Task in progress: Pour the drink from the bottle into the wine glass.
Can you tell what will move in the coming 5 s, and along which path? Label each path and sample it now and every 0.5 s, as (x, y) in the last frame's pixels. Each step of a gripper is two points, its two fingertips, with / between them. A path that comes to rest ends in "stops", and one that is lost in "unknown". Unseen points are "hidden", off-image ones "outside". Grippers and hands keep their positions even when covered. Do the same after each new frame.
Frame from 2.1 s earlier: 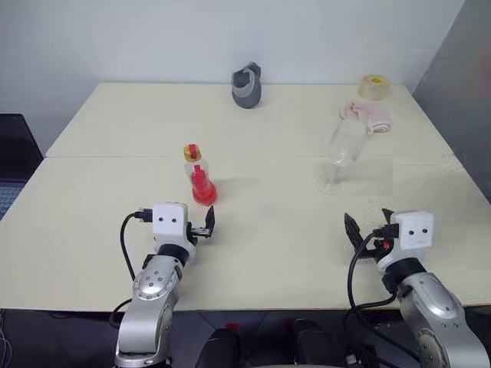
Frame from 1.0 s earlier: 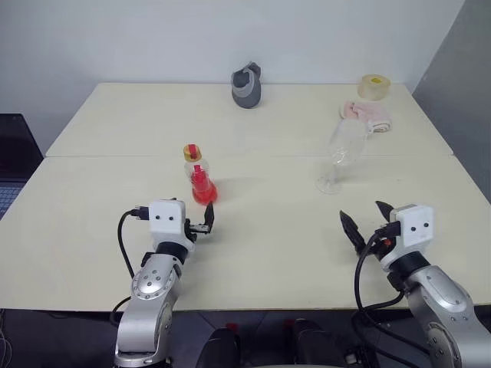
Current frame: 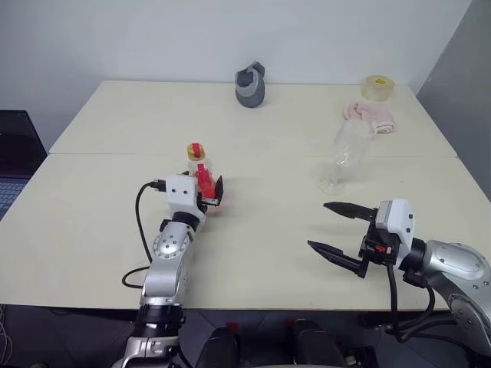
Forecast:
clear bottle of red drink: (203, 176) (206, 173) (206, 174) (252, 157) (271, 167) (270, 171) (260, 184) (252, 186) (256, 176) (265, 166) (265, 167)
gold bottle cap with red tape: (196, 151) (201, 145) (199, 151) (250, 127) (274, 138) (273, 141) (259, 153) (250, 155) (254, 145) (263, 135) (264, 137)
left gripper: (188, 171)/(222, 176) (193, 160)/(223, 162) (199, 163)/(218, 165) (252, 144)/(267, 150) (271, 156)/(287, 164) (274, 158)/(288, 165) (267, 170)/(279, 180) (261, 172)/(272, 182) (263, 165)/(274, 173) (270, 157)/(281, 165) (271, 157)/(283, 164)
right gripper: (308, 241)/(323, 205) (311, 234)/(330, 199) (305, 196)/(329, 169) (267, 146)/(294, 123) (261, 142)/(285, 124) (262, 141)/(272, 132) (250, 156)/(255, 142) (253, 164)/(265, 140) (254, 154)/(276, 130) (248, 137)/(274, 119) (247, 134)/(264, 121)

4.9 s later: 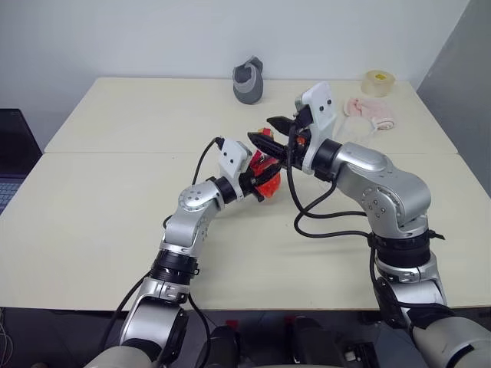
clear bottle of red drink: (265, 166) (264, 169) (255, 191) (246, 189) (252, 169) (257, 167) stops
gold bottle cap with red tape: (265, 136) (262, 140) (254, 160) (244, 157) (249, 138) (257, 137) stops
left gripper: (272, 156)/(283, 163) (271, 158)/(281, 166) (265, 179)/(274, 188) (256, 176)/(265, 185) (260, 158)/(269, 165) (265, 157)/(275, 165) stops
right gripper: (247, 133)/(266, 120) (247, 137)/(256, 127) (249, 162)/(252, 143) (265, 157)/(275, 132) (255, 141)/(279, 116) (240, 139)/(265, 115) (247, 139)/(271, 118) (278, 143)/(301, 123) (262, 151)/(283, 127) (236, 136)/(260, 111) (249, 140)/(273, 117)

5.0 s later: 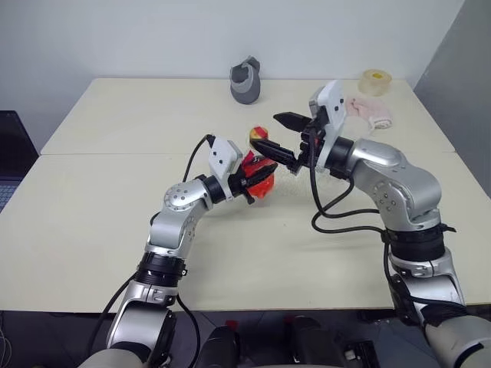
clear bottle of red drink: (259, 166) (260, 164) (260, 164) (260, 166) (260, 170) (259, 177) (264, 184) (271, 180) (239, 163) (195, 143) (186, 146)
gold bottle cap with red tape: (259, 136) (260, 133) (260, 133) (260, 134) (266, 136) (294, 133) (348, 188) (361, 214) (360, 215) hidden hidden
left gripper: (267, 156)/(278, 164) (266, 154)/(278, 162) (267, 154)/(278, 162) (268, 156)/(279, 164) (270, 160)/(280, 168) (269, 167)/(278, 175) (273, 172)/(283, 181) (282, 169)/(291, 177) (243, 151)/(256, 156) (189, 132)/(206, 135) (174, 141)/(197, 144)
right gripper: (249, 140)/(273, 117) (262, 148)/(284, 123) (242, 142)/(263, 118) (242, 140)/(256, 122) (253, 139)/(260, 126) (281, 134)/(289, 124) (336, 184)/(348, 179) (352, 206)/(367, 205) (330, 202)/(361, 189) (274, 195)/(295, 164) (272, 195)/(293, 166)

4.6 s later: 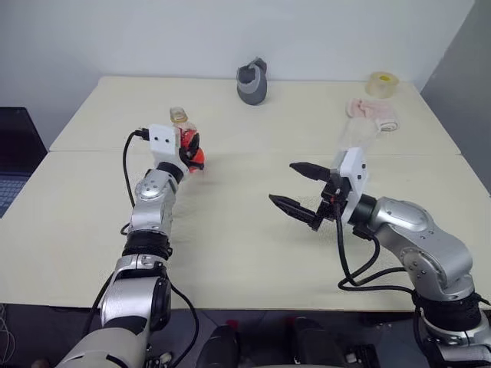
clear bottle of red drink: (187, 142) (185, 147) (184, 151) (182, 154) (181, 156) (180, 156) (180, 156) (179, 157) (175, 157) (180, 156) (180, 156)
clear wine glass: (350, 153) (350, 153) (350, 153) (349, 153) (347, 153) (345, 153) (345, 153) (341, 153) (313, 153) (257, 156) (258, 163)
left gripper: (181, 130)/(199, 133) (173, 144)/(196, 147) (165, 157)/(193, 162) (171, 173)/(202, 179) (211, 182)/(237, 199) (238, 189)/(259, 212) (244, 192)/(265, 217) (241, 194)/(262, 218) (228, 204)/(251, 226) (180, 228)/(211, 242) (184, 214)/(214, 228)
right gripper: (269, 195)/(289, 165) (273, 196)/(294, 166) (277, 197)/(299, 167) (285, 200)/(308, 172) (310, 194)/(338, 179) (325, 186)/(356, 179) (324, 173)/(350, 168) (327, 167)/(336, 166) (303, 169)/(311, 166) (249, 174)/(257, 170) (253, 189)/(267, 177)

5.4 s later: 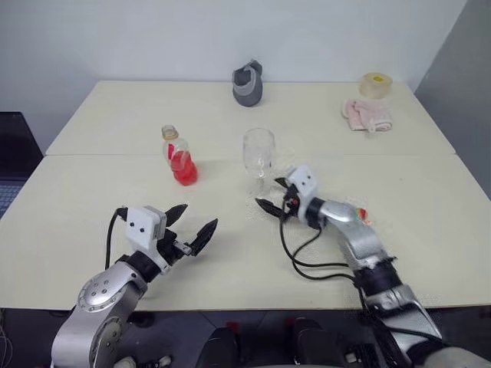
clear bottle of red drink: (180, 156) (180, 156) (181, 155) (182, 153) (181, 154) (180, 156) (180, 156) (180, 156) (183, 157) (215, 127) (222, 120)
left gripper: (188, 205)/(218, 219) (171, 187)/(203, 192) (170, 171)/(203, 174) (171, 164)/(203, 168) (165, 164)/(198, 169) (159, 165)/(192, 169) (163, 154)/(196, 159) (166, 149)/(197, 152) (173, 149)/(193, 149) (213, 120)/(228, 128) (224, 114)/(232, 126)
right gripper: (255, 199)/(275, 179) (276, 222)/(294, 191) (279, 223)/(298, 191) (278, 214)/(299, 184) (278, 213)/(299, 183) (278, 212)/(299, 182) (277, 209)/(299, 181) (278, 205)/(300, 177) (278, 205)/(301, 178) (276, 169)/(301, 143) (272, 153)/(299, 128)

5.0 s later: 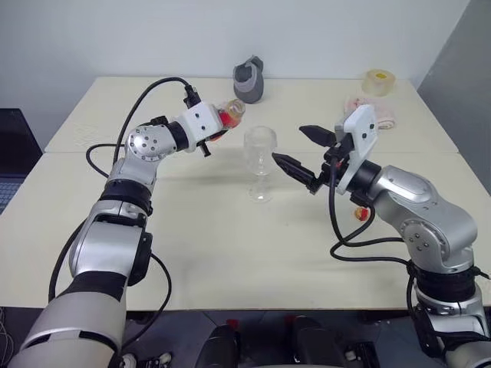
clear bottle of red drink: (222, 120) (225, 117) (229, 110) (225, 101) (227, 103) (225, 102) (222, 95) (221, 95) (219, 91) (225, 78) (177, 103)
left gripper: (224, 114)/(232, 126) (224, 105)/(232, 118) (232, 97)/(233, 113) (233, 88)/(232, 104) (239, 95)/(232, 110) (234, 94)/(228, 108) (230, 84)/(224, 100) (229, 84)/(222, 100) (227, 80)/(221, 95) (223, 67)/(230, 83) (172, 94)/(190, 100)
right gripper: (272, 153)/(299, 128) (269, 150)/(297, 126) (265, 149)/(292, 123) (261, 146)/(289, 119) (260, 146)/(288, 119) (256, 147)/(285, 120) (257, 149)/(285, 121) (258, 150)/(285, 123) (258, 151)/(285, 124) (260, 151)/(287, 124) (272, 197)/(294, 162)

